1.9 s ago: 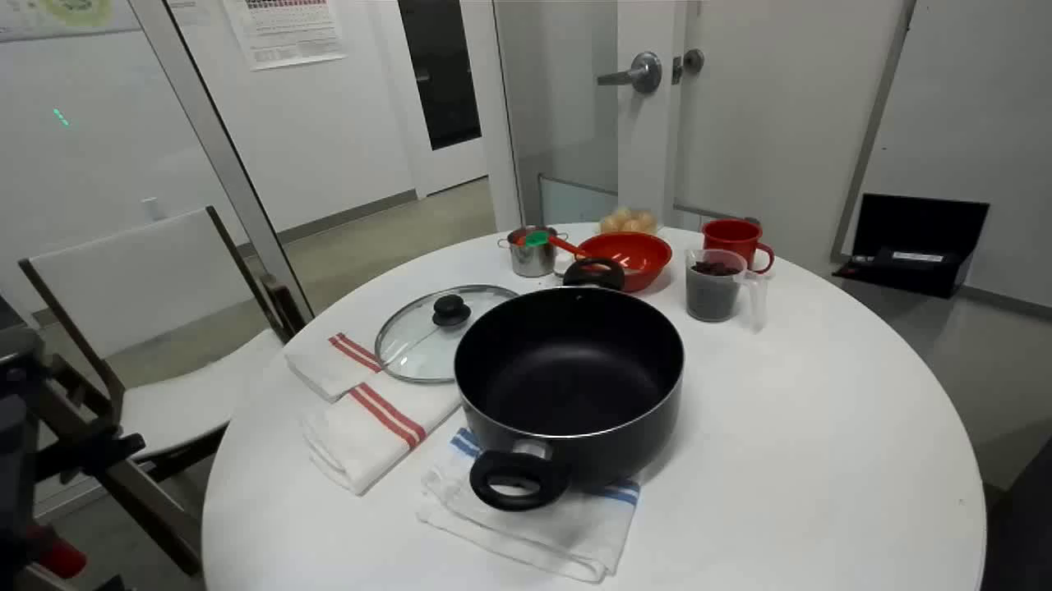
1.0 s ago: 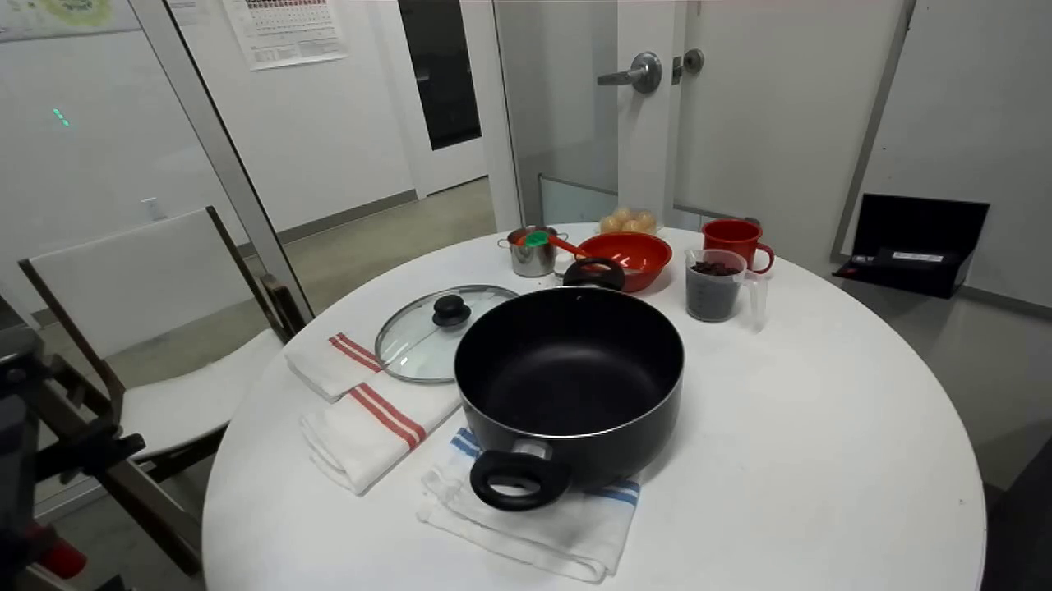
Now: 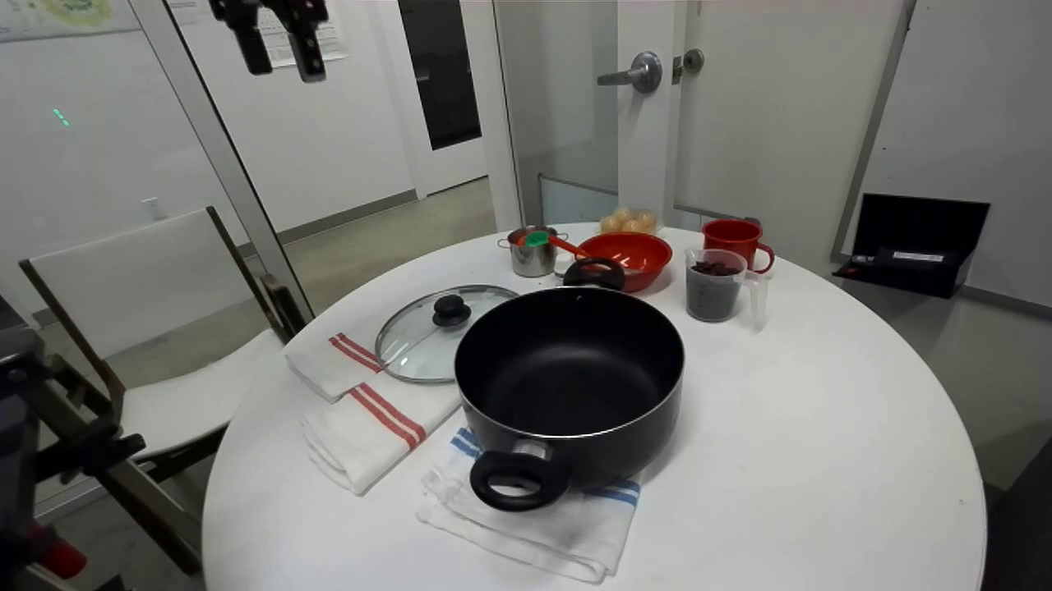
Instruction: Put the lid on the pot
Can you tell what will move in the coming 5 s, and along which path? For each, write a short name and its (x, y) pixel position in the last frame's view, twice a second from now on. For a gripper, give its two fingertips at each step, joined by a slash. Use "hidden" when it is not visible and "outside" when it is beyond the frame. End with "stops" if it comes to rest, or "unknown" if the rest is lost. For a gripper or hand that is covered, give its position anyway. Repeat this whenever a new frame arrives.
glass lid with black knob: (454, 333) (454, 333) (454, 333) (454, 333) (454, 333) (454, 333) (454, 333) (454, 333) (452, 319) (451, 282) (458, 232)
gripper: (319, 81)/(270, 75) (397, 187)/(350, 178) (435, 242)/(391, 229) (452, 281)/(411, 266) (452, 306)/(412, 292) (464, 310)/(424, 297) (470, 313)/(431, 299) (463, 315)/(440, 308) (461, 310)/(440, 302) (455, 262)/(434, 257) (461, 207)/(439, 203)

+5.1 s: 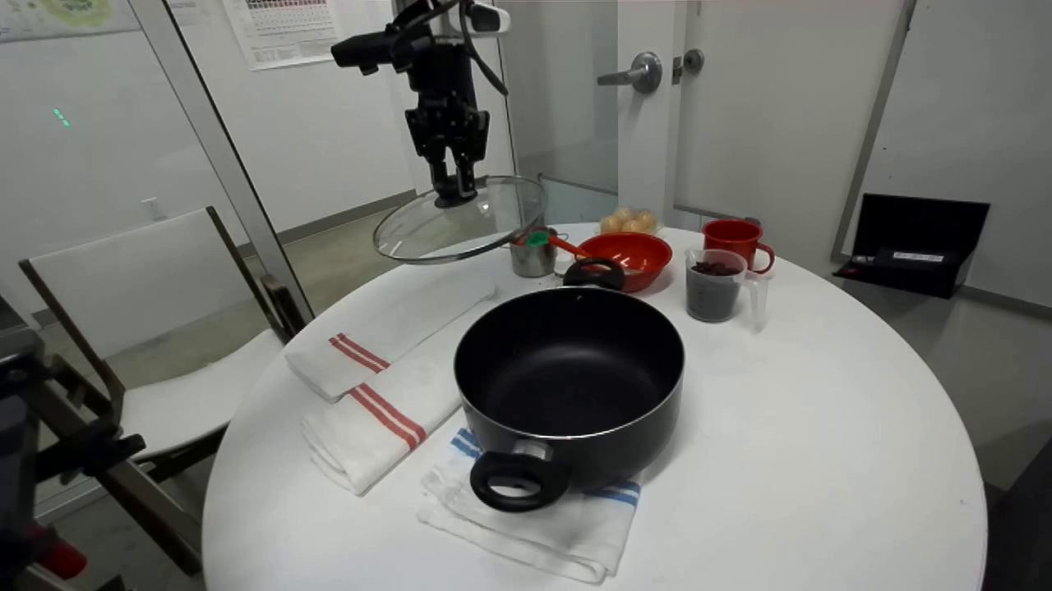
glass lid with black knob: (460, 218) (501, 229) (534, 260) (554, 292) (561, 323) (565, 337) (573, 347) stops
gripper: (468, 196)/(445, 192) (507, 198)/(485, 193) (547, 230)/(525, 220) (560, 264)/(540, 248) (563, 297)/(546, 277) (568, 313)/(552, 292) (577, 323)/(561, 302) stops

